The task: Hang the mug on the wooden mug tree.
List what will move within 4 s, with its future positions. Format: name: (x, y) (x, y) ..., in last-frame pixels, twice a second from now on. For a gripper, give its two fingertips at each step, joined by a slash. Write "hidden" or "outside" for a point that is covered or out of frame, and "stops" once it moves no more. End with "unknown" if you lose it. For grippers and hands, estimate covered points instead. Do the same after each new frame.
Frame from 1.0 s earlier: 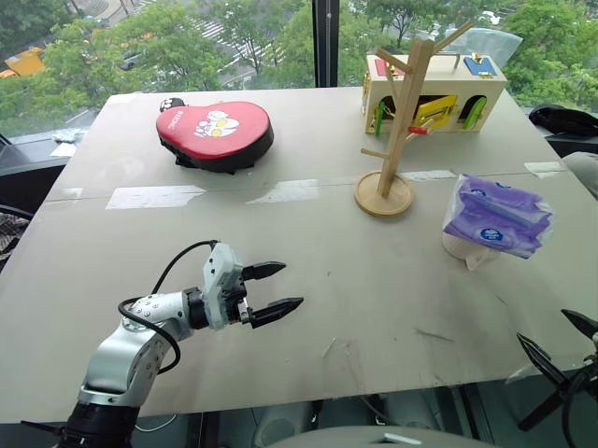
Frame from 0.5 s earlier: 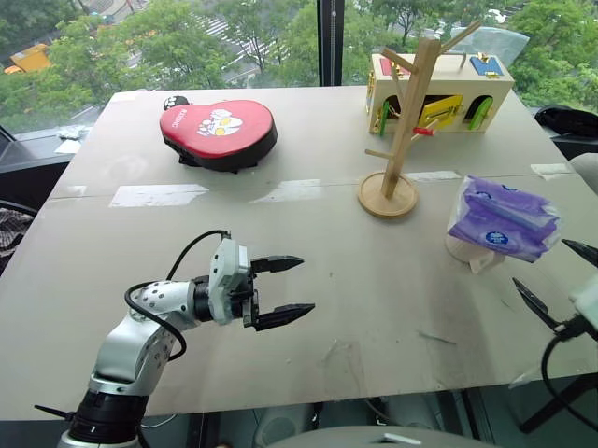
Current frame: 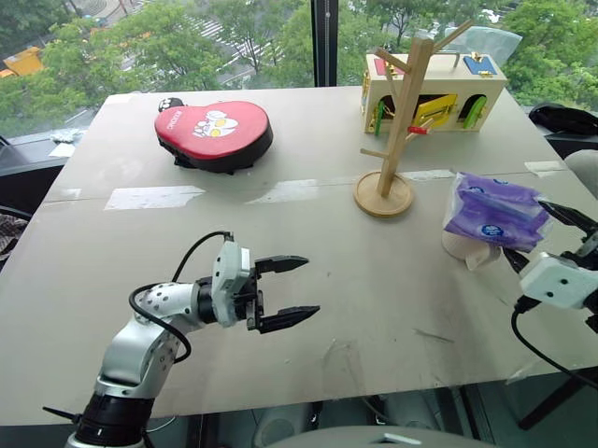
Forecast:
purple tissue pack: (498, 217) (502, 201) (559, 194) (552, 231) (552, 231) (552, 231) (542, 228) stops
pale pink mug: (477, 232) (477, 232) (477, 232) (477, 232) (477, 232) (481, 232) (475, 208) (444, 167) (407, 137)
left gripper: (309, 260)/(320, 307) (312, 255)/(326, 301) (318, 246)/(333, 292) (320, 245)/(334, 291) (322, 249)/(333, 296) (319, 250)/(332, 297) (312, 237)/(332, 282) (295, 229)/(319, 269) (283, 230)/(309, 268)
right gripper: (537, 201)/(502, 246) (520, 210)/(515, 214) (567, 203)/(559, 211) (544, 236)/(524, 246) (527, 249)/(485, 254) (507, 248)/(491, 251) (507, 214)/(500, 217) (479, 156)/(473, 161) (439, 116)/(435, 121)

